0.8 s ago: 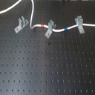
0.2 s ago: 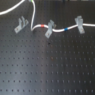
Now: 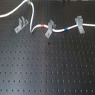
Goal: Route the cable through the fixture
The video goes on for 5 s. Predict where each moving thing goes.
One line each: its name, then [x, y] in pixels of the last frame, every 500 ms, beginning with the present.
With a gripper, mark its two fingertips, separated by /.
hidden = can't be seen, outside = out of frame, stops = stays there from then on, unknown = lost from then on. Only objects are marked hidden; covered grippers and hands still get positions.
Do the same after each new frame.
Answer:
white cable with colored bands: [38, 26] [40, 26] [44, 26] [46, 24] [46, 24] [46, 23] [46, 23] [45, 23] [45, 23] [45, 23] [46, 23]
robot gripper: [29, 4]/[30, 3] [25, 13]/[26, 12] [20, 17]/[22, 16] [19, 19]/[20, 18] [20, 17]/[21, 16] [21, 15]/[22, 15] [21, 14]/[23, 13] [21, 14]/[22, 13] [20, 14]/[22, 14] [19, 14]/[21, 13] [19, 15]/[21, 14]

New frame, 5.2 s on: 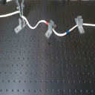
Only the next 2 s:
white cable with colored bands: [47, 23] [46, 24] [45, 25] stops
robot gripper: [21, 17]/[23, 16] [19, 16]/[21, 15] [18, 15]/[20, 15] [19, 16]/[21, 16] [20, 17]/[21, 17]

